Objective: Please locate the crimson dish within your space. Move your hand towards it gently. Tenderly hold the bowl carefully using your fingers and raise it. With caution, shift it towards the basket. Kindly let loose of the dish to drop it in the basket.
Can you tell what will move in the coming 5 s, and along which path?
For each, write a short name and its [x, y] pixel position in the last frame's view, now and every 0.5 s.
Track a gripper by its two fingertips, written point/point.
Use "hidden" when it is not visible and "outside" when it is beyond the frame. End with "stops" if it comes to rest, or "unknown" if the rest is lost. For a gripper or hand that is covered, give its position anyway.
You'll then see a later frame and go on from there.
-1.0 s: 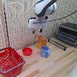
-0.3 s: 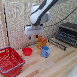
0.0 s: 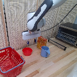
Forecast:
red plastic bowl: [27, 52] [27, 52] [27, 52] [27, 52] [26, 53] [25, 48] [20, 40] [15, 32] [10, 38] [4, 44] [4, 51]
gripper: [35, 42]/[29, 43] [34, 48]/[28, 50] [33, 51]/[28, 53] [33, 51]/[28, 53] [31, 52]/[30, 53] [29, 47]/[29, 47] [28, 38]/[27, 38] [21, 31]/[21, 31] [12, 31]/[12, 31] [8, 40]/[8, 40] [9, 47]/[9, 47]

